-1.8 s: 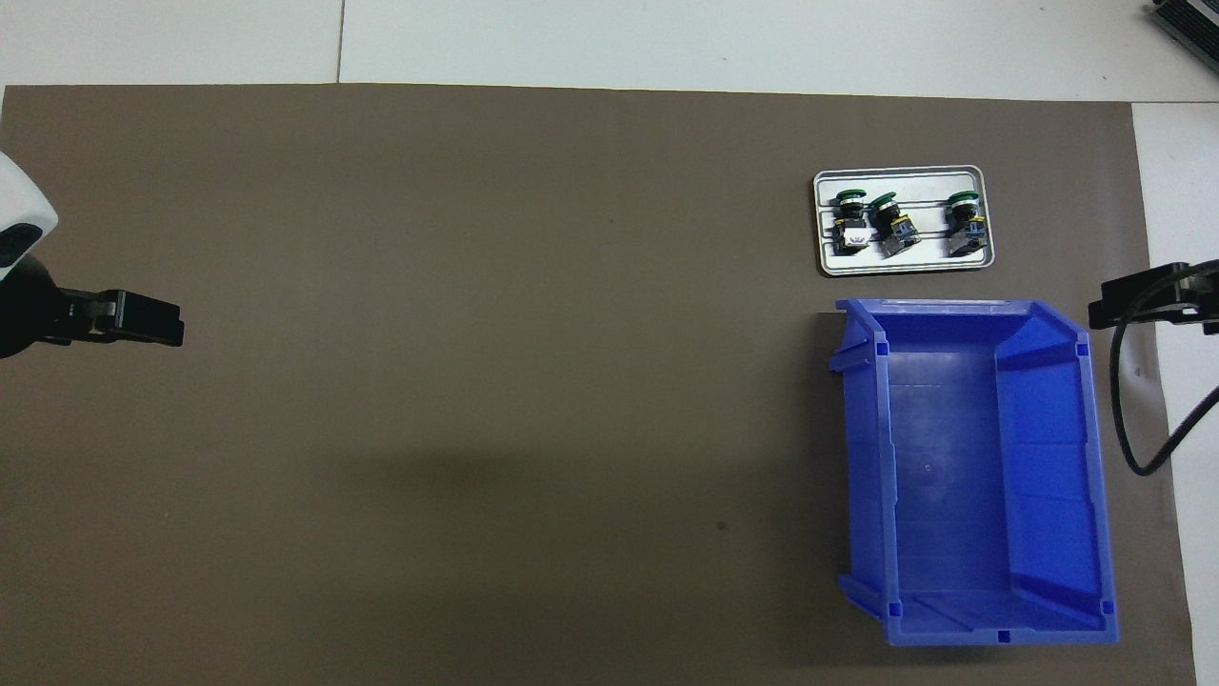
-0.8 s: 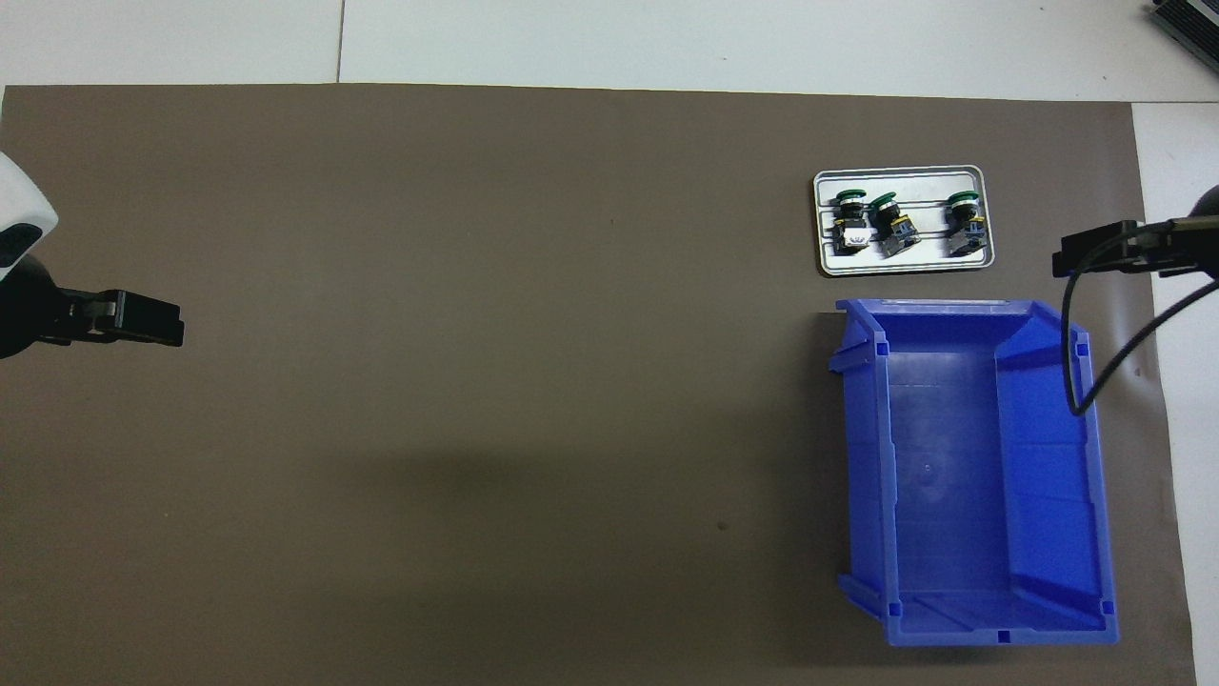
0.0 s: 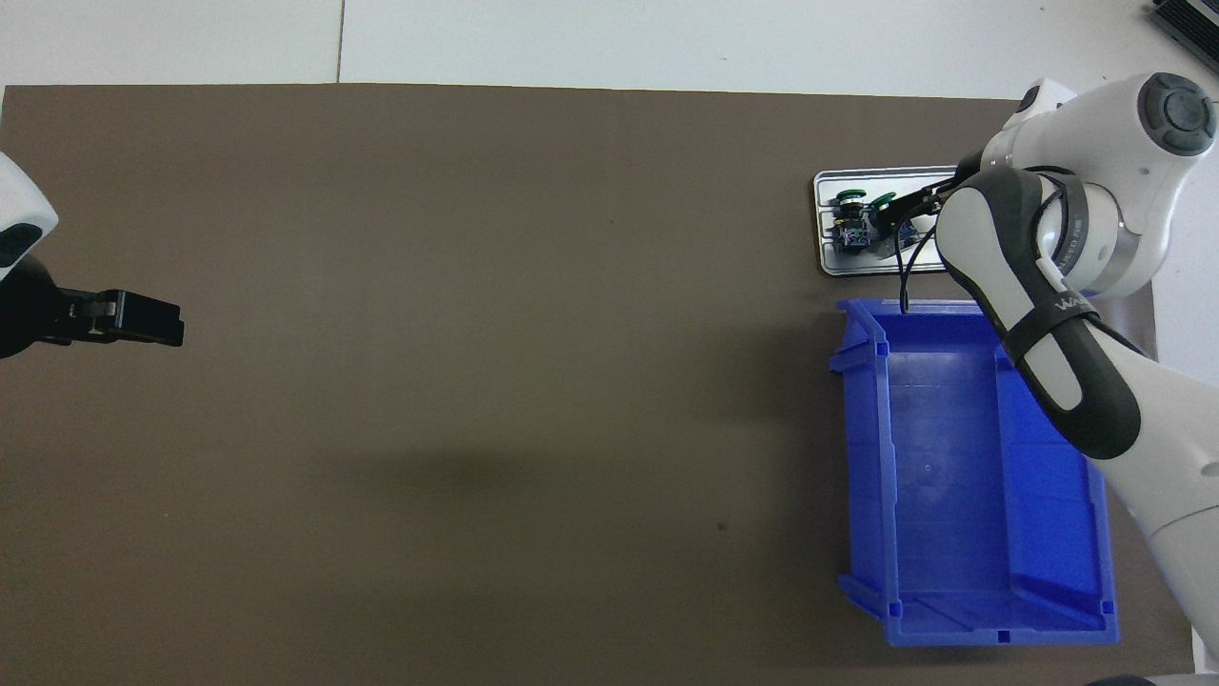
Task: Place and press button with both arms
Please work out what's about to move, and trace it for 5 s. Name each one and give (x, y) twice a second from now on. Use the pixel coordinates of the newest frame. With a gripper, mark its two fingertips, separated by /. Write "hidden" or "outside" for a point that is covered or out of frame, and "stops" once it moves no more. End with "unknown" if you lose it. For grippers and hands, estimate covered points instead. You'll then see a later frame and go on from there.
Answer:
green push button: (891, 223) (891, 223) (893, 223) (893, 222) (892, 204) (895, 184) (903, 171) hidden hidden (556, 368) hidden
robot's left gripper: (169, 331)/(63, 331) (169, 331)/(63, 331) (169, 331)/(63, 331) (169, 331)/(63, 331) (169, 331)/(63, 331) (169, 331)/(63, 331) (169, 331)/(63, 331) (173, 331)/(67, 331) (189, 337)/(84, 334) (217, 341)/(112, 334) (250, 343)/(146, 331)
robot's right gripper: (955, 195)/(894, 213) (927, 216)/(874, 239) (923, 221)/(877, 241) (929, 222)/(882, 242) (911, 232)/(887, 242) (905, 204)/(882, 205) (876, 199)/(855, 182) (687, 270)/(675, 246) (568, 373)/(564, 348) (539, 382)/(537, 358) (540, 395)/(536, 357)

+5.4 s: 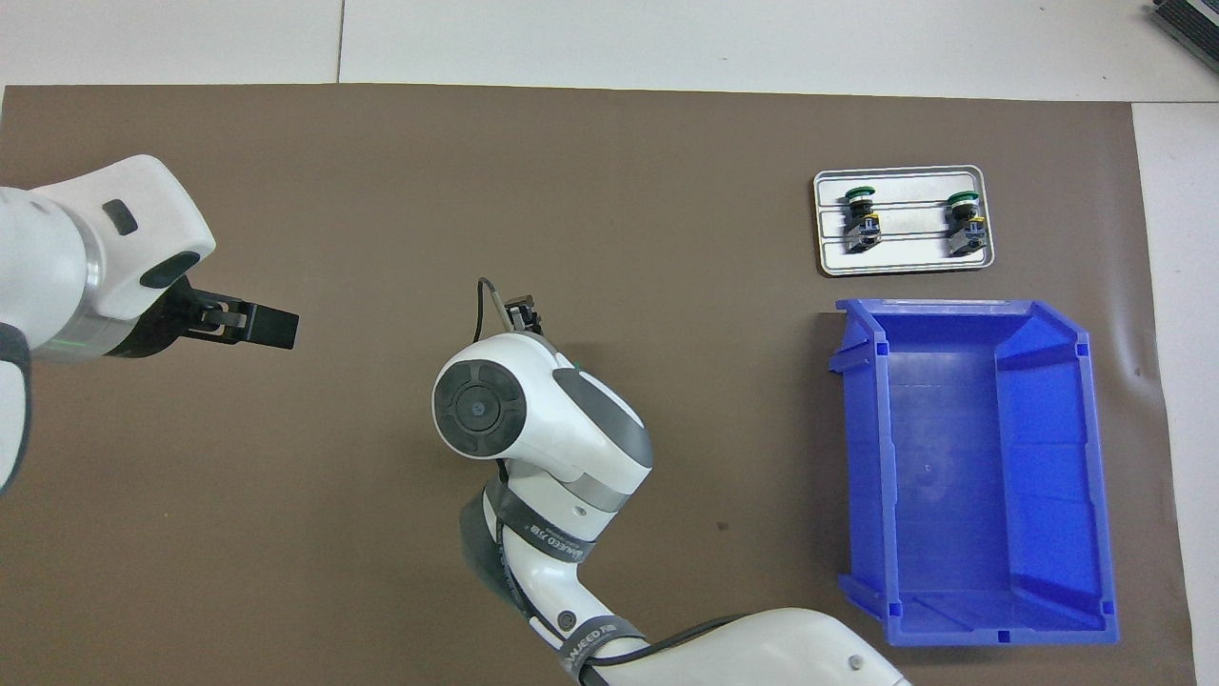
robot's left gripper: (284, 329)/(184, 313) (420, 341)/(339, 299) (542, 360)/(493, 297) (582, 406)/(553, 340) (586, 409)/(568, 343) (584, 415)/(567, 351) (586, 417)/(569, 354) (588, 418)/(573, 360) (584, 401)/(576, 369) (583, 397)/(576, 371) (567, 367)/(558, 342)
robot's right gripper: (555, 386)/(537, 318) (720, 327)/(677, 258) (953, 274)/(876, 225) (1140, 286)/(1042, 251) outside/(1143, 315) outside/(1115, 331) stops

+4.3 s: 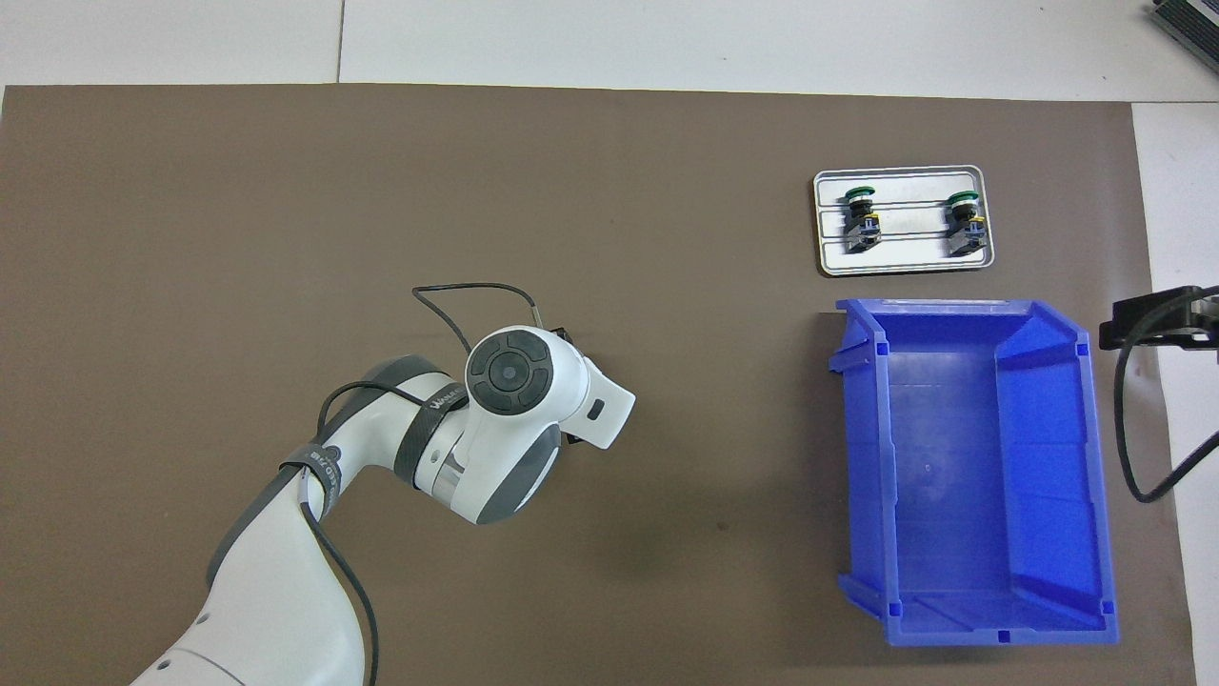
green push button: hidden hidden hidden (527, 322) (499, 340) (464, 370) (452, 387) (479, 394) (506, 401) (527, 407) (531, 409)
robot's left gripper: (583, 398)/(576, 371) (574, 384)/(567, 358) (565, 348)/(554, 324) (552, 321)/(541, 297) (527, 342)/(517, 318) (470, 383)/(465, 357) (459, 397)/(454, 371) (479, 413)/(475, 387) (541, 407)/(534, 381) (549, 411)/(541, 387) (552, 415)/(544, 391)
robot's right gripper: outside/(1110, 338) outside/(1110, 338) outside/(1110, 338) outside/(1110, 338) outside/(1110, 338) outside/(1110, 338) outside/(1110, 338) (1187, 347)/(1077, 338) stops

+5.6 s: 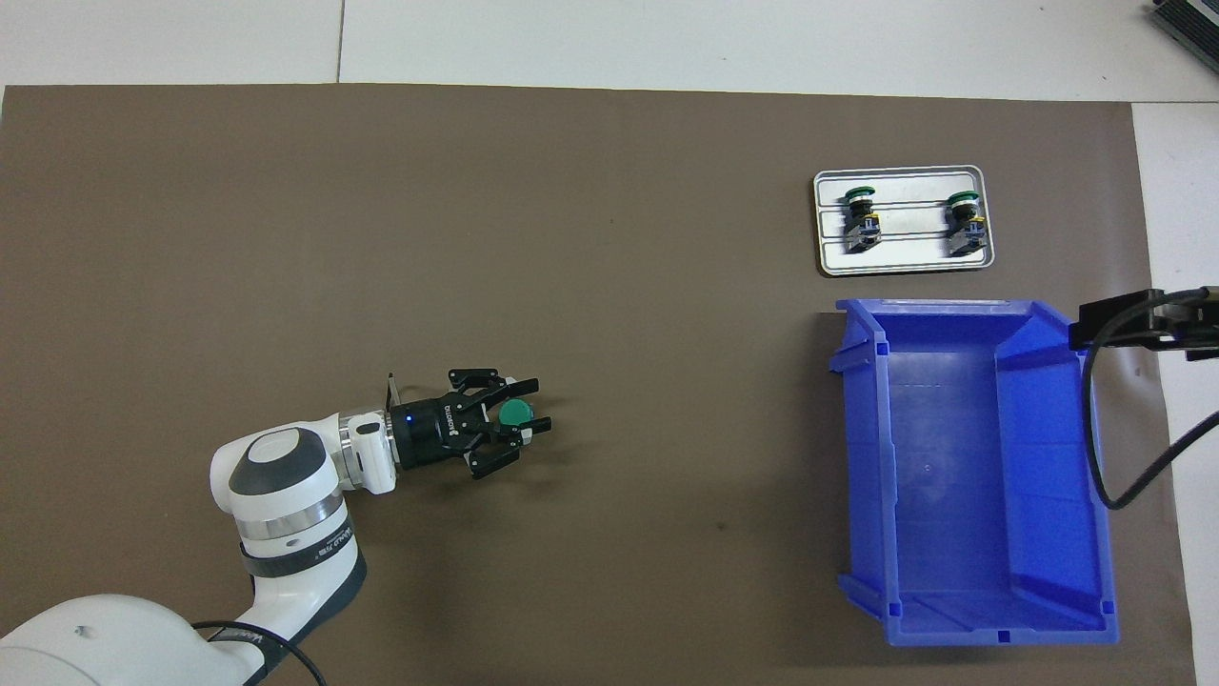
robot's left gripper: (547, 417)/(535, 381) (535, 384)/(523, 349) (533, 315)/(517, 285) (550, 283)/(521, 257) (566, 300)/(530, 271) (542, 299)/(506, 254) (484, 291)/(444, 219) (420, 298)/(395, 218) (377, 322)/(352, 241) (386, 333)/(324, 277) (430, 396)/(347, 370)

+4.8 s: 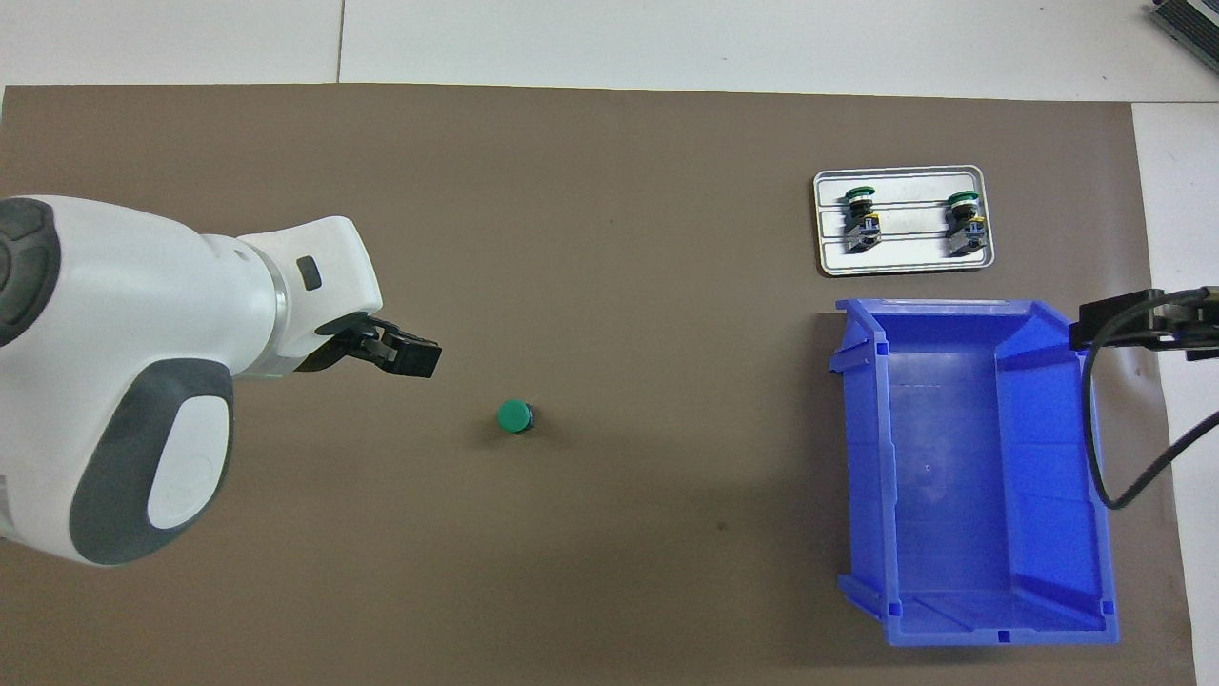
robot's left gripper: (424, 346)/(345, 311) (419, 412)/(334, 391) (467, 418)/(394, 421) (487, 397)/(486, 397) (499, 396)/(498, 396) (514, 417)/(513, 417) (520, 419)/(519, 419) (484, 374)/(481, 374) (292, 318)/(278, 318) (225, 328)/(141, 327) (235, 327)/(134, 327)
robot's right gripper: (1189, 348)/(1079, 338) (1189, 348)/(1079, 338) (1189, 348)/(1079, 338) (1189, 348)/(1079, 338) (1189, 348)/(1079, 338) (1189, 348)/(1079, 338) (1189, 348)/(1079, 338) (1189, 348)/(1079, 338) (1189, 348)/(1079, 338) (1184, 347)/(1074, 338) (976, 327)/(874, 329)

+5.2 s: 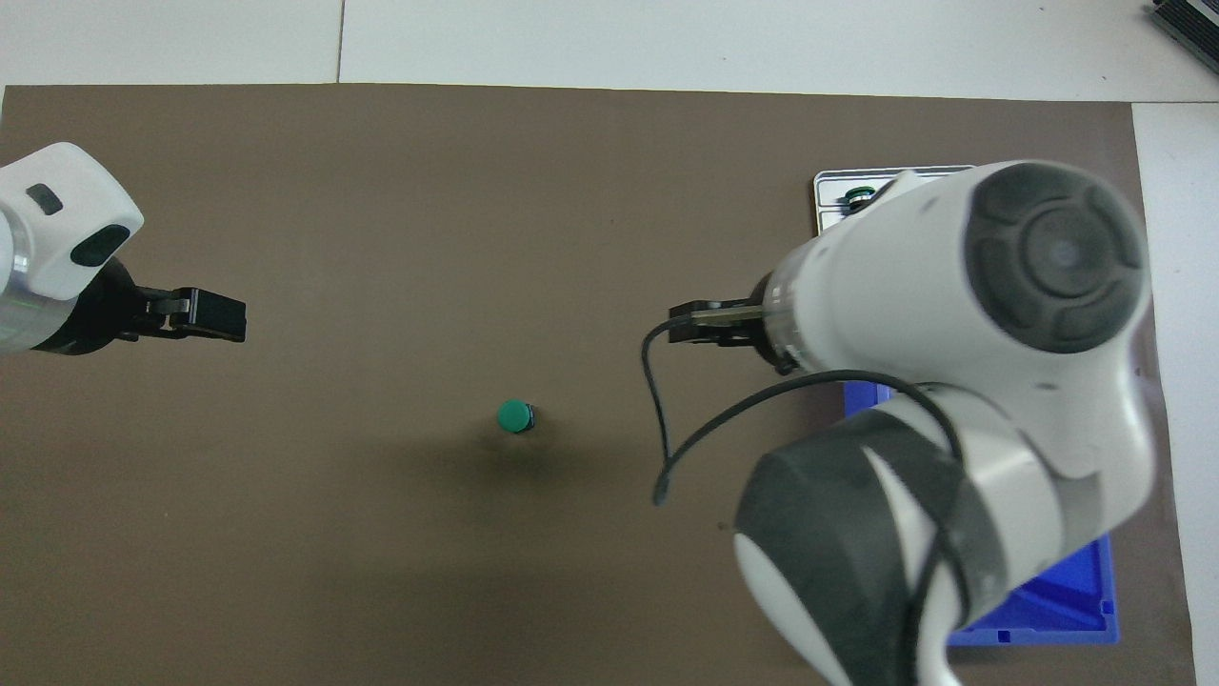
robot's right gripper: (802, 329)/(707, 329) (576, 366)/(495, 372) (539, 387)/(470, 403) (545, 400)/(480, 418) (546, 409)/(486, 426) (530, 410)/(501, 419) (590, 348)/(557, 351) (870, 261)/(833, 260) (1020, 297)/(986, 297) (968, 354)/(937, 354) (949, 379)/(919, 380)

